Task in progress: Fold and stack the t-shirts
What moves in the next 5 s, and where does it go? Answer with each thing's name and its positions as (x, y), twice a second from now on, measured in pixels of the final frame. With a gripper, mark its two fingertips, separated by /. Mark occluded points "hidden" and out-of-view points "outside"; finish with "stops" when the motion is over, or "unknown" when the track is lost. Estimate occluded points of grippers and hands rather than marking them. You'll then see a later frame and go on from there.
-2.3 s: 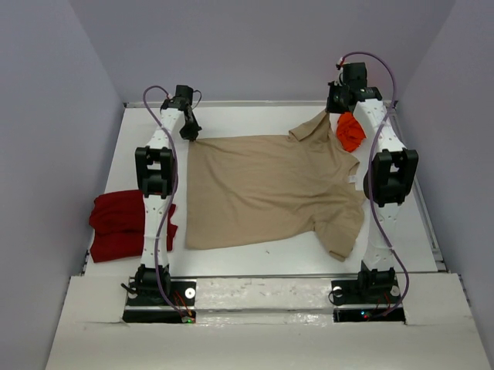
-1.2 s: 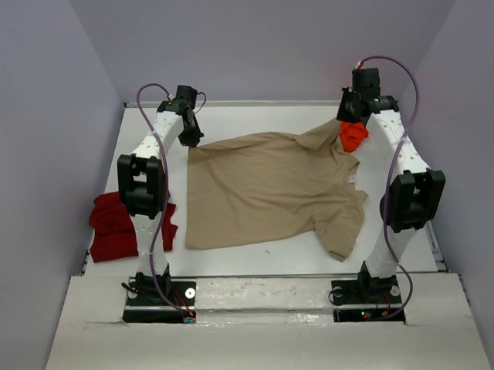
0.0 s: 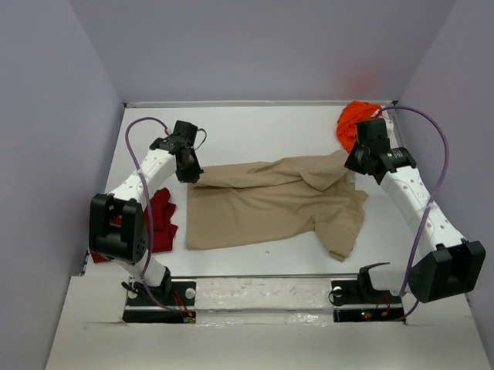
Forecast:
tan t-shirt: (276, 201) (276, 202) (276, 202) (276, 202) (276, 202) (276, 202) (276, 201) (275, 199) (263, 189) (253, 180) (252, 177)
robot's left gripper: (195, 180)/(195, 180) (185, 182)/(209, 173) (182, 173)/(206, 165) (205, 177)/(205, 177) (211, 176)/(211, 176) (216, 174)/(216, 174) (220, 180)/(220, 180) (221, 178)/(221, 178) (205, 168)/(205, 168) (198, 153)/(198, 153) (202, 153)/(202, 153)
robot's right gripper: (353, 164)/(353, 164) (336, 176)/(355, 184) (341, 162)/(341, 162) (328, 136)/(328, 136) (312, 170)/(312, 170) (312, 169)/(312, 169) (310, 172)/(310, 172) (302, 167)/(302, 167) (294, 156)/(294, 156) (291, 147)/(291, 147) (295, 146)/(295, 146)

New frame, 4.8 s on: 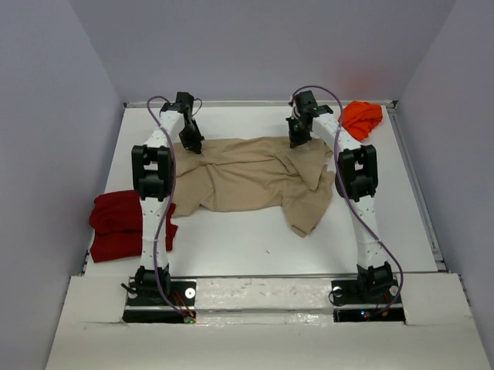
robot's left gripper: (200, 153)/(200, 153) (205, 139)/(208, 139) (201, 144)/(206, 143) (208, 153)/(213, 152) (212, 150)/(216, 150) (213, 152)/(218, 151) (216, 157)/(221, 156) (216, 159)/(221, 158) (216, 161)/(221, 161) (213, 163)/(219, 163) (210, 174)/(215, 173)
robot's right gripper: (293, 146)/(293, 146) (291, 136)/(304, 134) (311, 155)/(326, 156) (309, 224)/(320, 229) (301, 247)/(313, 250) (295, 224)/(307, 227) (306, 222)/(316, 226) (297, 229)/(307, 233) (303, 232)/(303, 232) (305, 208)/(305, 208) (310, 193)/(310, 193)

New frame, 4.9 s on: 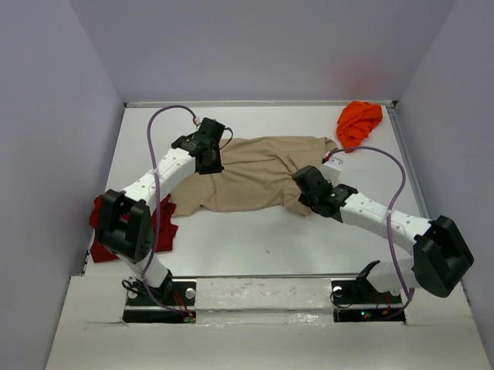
robot's left gripper: (211, 171)/(216, 171) (208, 174)/(213, 173) (205, 176)/(210, 176) (205, 176)/(210, 175) (208, 173)/(213, 173) (208, 173)/(213, 173) (208, 173)/(214, 173) (209, 173)/(214, 173) (212, 179)/(217, 178) (216, 180)/(221, 180) (216, 180)/(222, 179)
robot's right gripper: (308, 194)/(308, 194) (316, 184)/(316, 184) (321, 183)/(321, 183) (311, 181)/(331, 190) (315, 210)/(332, 221) (309, 207)/(316, 211) (317, 200)/(325, 205) (319, 201)/(319, 201) (316, 198)/(322, 201) (314, 200)/(324, 206) (310, 195)/(320, 201)

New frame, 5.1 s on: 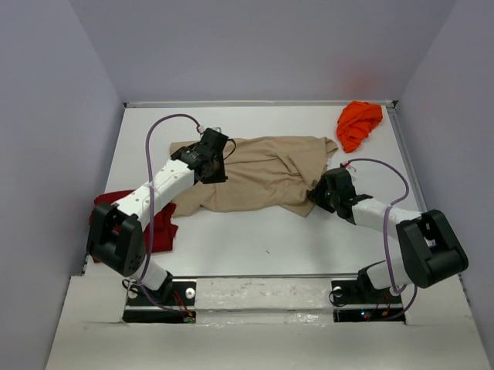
tan t-shirt: (252, 175) (252, 175) (252, 175) (254, 177) (263, 189) (265, 192) (265, 191) (265, 191) (265, 192) (266, 190) (267, 183)
robot's left gripper: (216, 180)/(222, 179) (217, 181)/(222, 180) (214, 184)/(219, 183) (212, 192)/(217, 191) (210, 200)/(216, 199) (201, 213)/(216, 210) (208, 211)/(217, 208) (201, 213)/(210, 208) (208, 210)/(208, 210) (208, 197)/(208, 197) (206, 181)/(206, 181)
robot's right gripper: (310, 196)/(319, 201) (304, 199)/(307, 201) (306, 200)/(306, 200) (312, 211)/(312, 211) (303, 229)/(303, 229) (306, 227)/(306, 227) (311, 226)/(311, 226) (311, 226)/(311, 226) (311, 225)/(311, 225) (305, 225)/(305, 225) (315, 187)/(315, 187)

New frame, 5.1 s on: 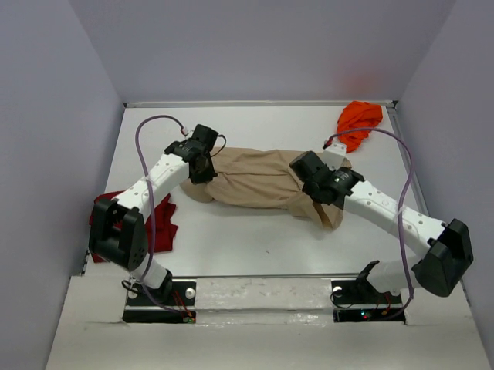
robot's left gripper: (206, 181)/(206, 181) (208, 166)/(208, 166) (210, 165)/(215, 164) (195, 163)/(216, 158) (199, 178)/(220, 175) (202, 199)/(215, 199) (210, 187)/(223, 186) (212, 186)/(222, 186) (210, 191)/(211, 191) (201, 187)/(201, 187) (189, 192)/(189, 192)
robot's right gripper: (315, 184)/(315, 184) (319, 156)/(319, 156) (311, 151)/(311, 151) (299, 144)/(317, 145) (282, 161)/(299, 161) (292, 161)/(310, 161) (293, 166)/(310, 166) stops

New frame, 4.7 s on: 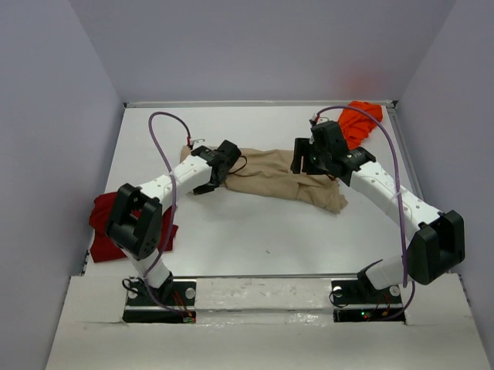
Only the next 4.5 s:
robot's left gripper: (196, 191)/(196, 191) (185, 195)/(185, 195) (182, 198)/(182, 198) (171, 190)/(171, 190) (176, 183)/(176, 183) (170, 180)/(180, 178) (155, 177)/(174, 172) (174, 156)/(195, 152) (178, 159)/(199, 156) (184, 162)/(205, 159)
robot's right gripper: (292, 167)/(309, 167) (292, 168)/(309, 167) (292, 168)/(309, 168) (294, 170)/(311, 169) (294, 170)/(311, 170) (294, 172)/(312, 172) (307, 170)/(319, 170) (320, 180)/(335, 184) (317, 182)/(330, 185) (315, 168)/(315, 168)

